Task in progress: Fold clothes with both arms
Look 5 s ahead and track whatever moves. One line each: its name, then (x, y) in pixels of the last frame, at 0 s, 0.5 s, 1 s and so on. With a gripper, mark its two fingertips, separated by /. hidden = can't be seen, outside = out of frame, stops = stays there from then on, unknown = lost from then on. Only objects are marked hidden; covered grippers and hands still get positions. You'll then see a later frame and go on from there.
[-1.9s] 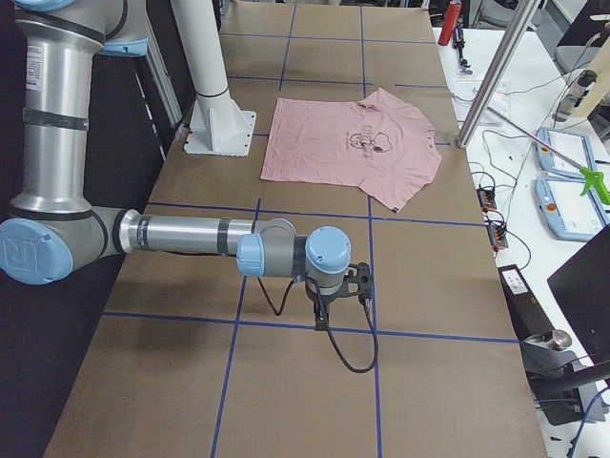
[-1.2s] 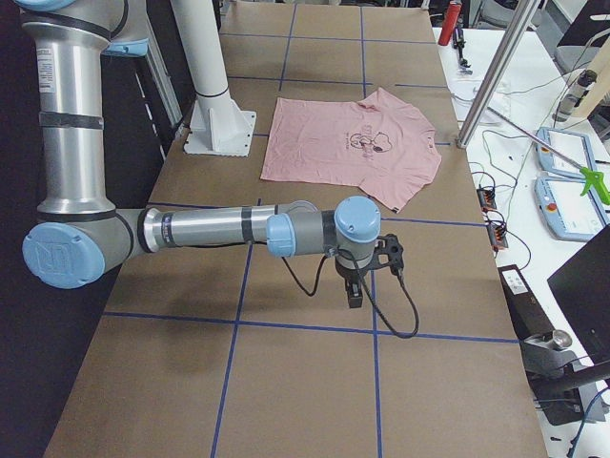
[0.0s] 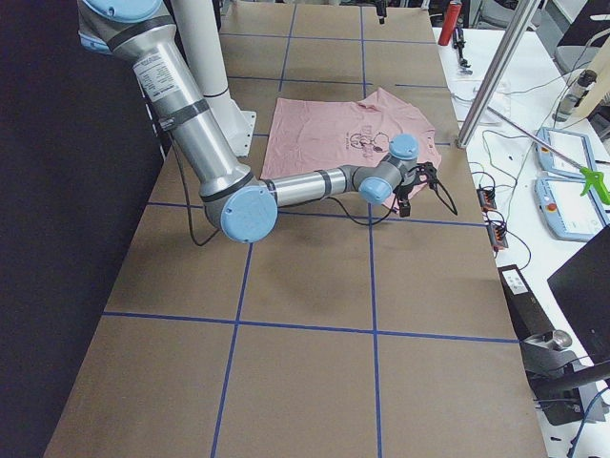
robot's left gripper: (383, 19)/(380, 26) (385, 22)/(382, 29) (385, 22)/(383, 28) (385, 21)/(383, 27) (385, 21)/(383, 27) (386, 21)/(383, 27) (386, 21)/(383, 27) (386, 21)/(384, 27) (386, 22)/(385, 28) (384, 42)/(385, 49) (376, 71)/(380, 79)
robot's right gripper: (397, 194)/(403, 215) (396, 196)/(401, 215) (394, 198)/(399, 217) (395, 206)/(397, 214) (399, 200)/(399, 201) (395, 173)/(395, 173) (386, 149)/(386, 150) (391, 143)/(391, 144) (394, 143)/(394, 143) (385, 134)/(386, 147) (373, 133)/(371, 150)

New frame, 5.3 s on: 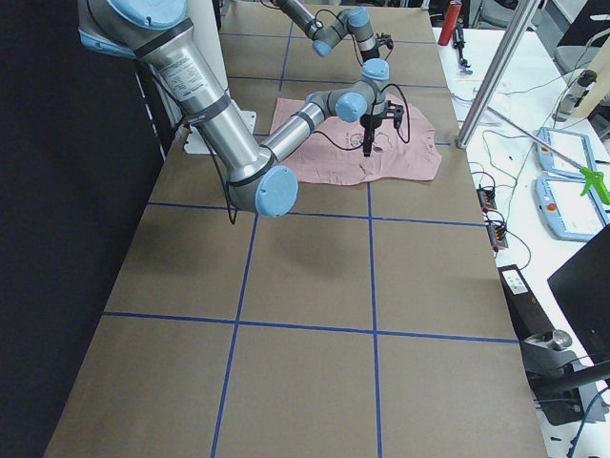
robot's left gripper: (375, 79)/(380, 87) (375, 82)/(379, 92) (377, 86)/(381, 96) (379, 91)/(381, 94) (381, 91)/(381, 91) (388, 101)/(388, 101) (388, 119)/(388, 119) (384, 121)/(388, 125) (367, 112)/(374, 120) (351, 88)/(355, 97) (346, 83)/(349, 92)
robot's right gripper: (369, 139)/(366, 156) (367, 142)/(364, 160) (367, 142)/(364, 160) (366, 142)/(364, 160) (366, 145)/(363, 163) (363, 149)/(360, 167) (360, 151)/(358, 169) (359, 152)/(356, 170) (333, 150)/(330, 169) (299, 154)/(294, 172) (277, 164)/(271, 181)

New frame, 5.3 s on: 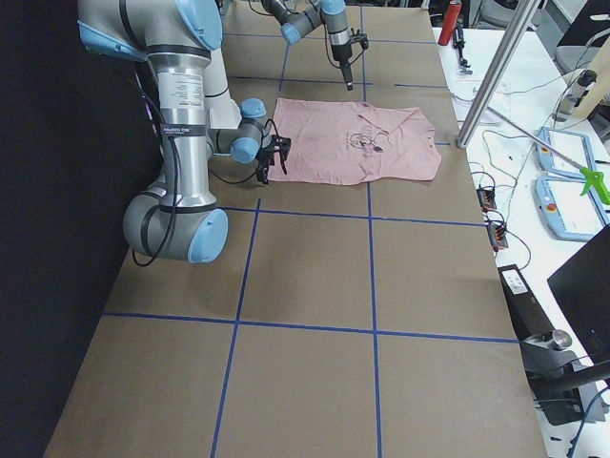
robot's left gripper: (346, 83)/(349, 92) (346, 82)/(349, 91) (346, 82)/(349, 91) (345, 82)/(349, 91) (326, 90)/(330, 99) (293, 94)/(297, 104) (286, 94)/(291, 105) (281, 95)/(285, 106) (279, 96)/(283, 107) (280, 102)/(281, 104) (278, 97)/(278, 97)
robot's right gripper: (272, 166)/(266, 184) (269, 167)/(263, 184) (266, 171)/(263, 181) (264, 178)/(264, 178) (266, 172)/(266, 172) (269, 167)/(269, 167) (270, 163)/(270, 163) stops

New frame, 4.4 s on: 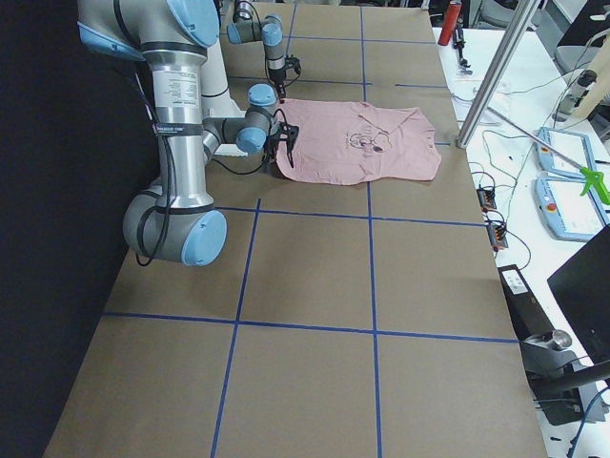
pink t-shirt: (352, 142) (344, 139) (336, 135) (325, 133) (323, 134) (335, 137) (343, 138) (348, 137) (353, 136) stops
robot's left gripper: (280, 101)/(281, 105) (278, 99)/(278, 99) (267, 86)/(267, 86) (253, 72)/(253, 72) (260, 74)/(260, 74) (299, 68)/(299, 69) (331, 74)/(332, 74) (355, 79)/(355, 79) (367, 87)/(367, 88) stops
robot's right gripper: (274, 162)/(274, 163) (273, 161)/(273, 162) (260, 155)/(259, 155) (233, 144)/(233, 144) (255, 141)/(255, 141) (305, 137)/(305, 137) (345, 144)/(345, 144) (370, 153)/(370, 154) (386, 153)/(386, 154) stops

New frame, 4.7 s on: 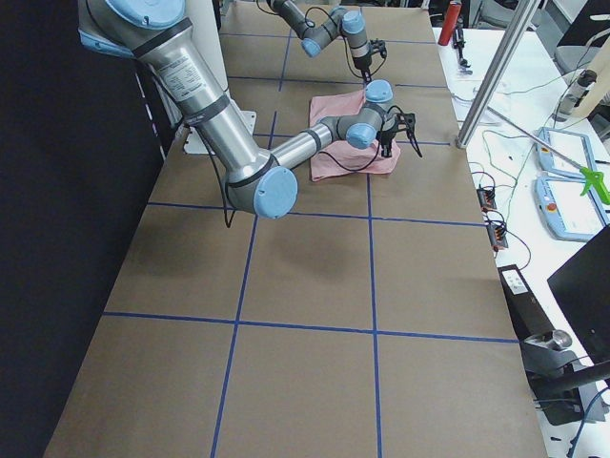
pink t-shirt: (354, 136) (354, 137) (354, 137) (354, 137) (354, 137) (354, 137) (354, 137) (354, 137) (354, 137) (345, 143) (320, 158)
robot's left gripper: (368, 89)/(368, 90) (368, 90)/(368, 90) (367, 87)/(369, 94) (365, 83)/(369, 95) (362, 85)/(367, 96) (359, 87)/(365, 98) (357, 88)/(363, 98) (357, 87)/(362, 98) (357, 87)/(362, 98) (355, 89)/(360, 99) (349, 92)/(354, 102)
robot's right gripper: (388, 156)/(388, 156) (388, 155)/(388, 155) (388, 155)/(387, 161) (383, 147)/(382, 166) (353, 151)/(351, 171) (335, 158)/(331, 177) (329, 163)/(325, 182) (324, 167)/(321, 182) (321, 175)/(321, 176) (308, 176)/(308, 176) (265, 187)/(265, 188)

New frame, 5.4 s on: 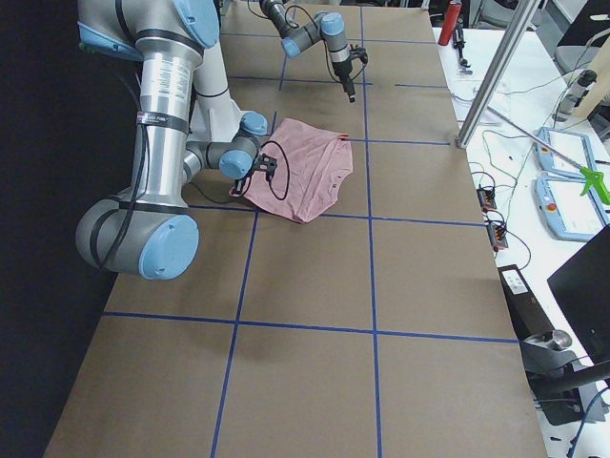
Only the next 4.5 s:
pink t-shirt: (297, 172) (297, 172) (297, 172) (297, 172) (297, 172) (297, 172) (297, 172) (297, 172) (301, 168) (309, 162)
robot's left gripper: (345, 94)/(351, 104) (327, 100)/(332, 110) (290, 108)/(296, 118) (280, 113)/(287, 123) (280, 116)/(288, 126) (281, 119)/(288, 129) (281, 120)/(287, 129) (284, 125)/(285, 125) (295, 121)/(295, 121) (322, 113)/(322, 113)
robot's right gripper: (237, 192)/(237, 193) (250, 170)/(246, 181) (272, 152)/(265, 172) (277, 149)/(269, 169) (279, 149)/(271, 169) (279, 149)/(271, 170) stops

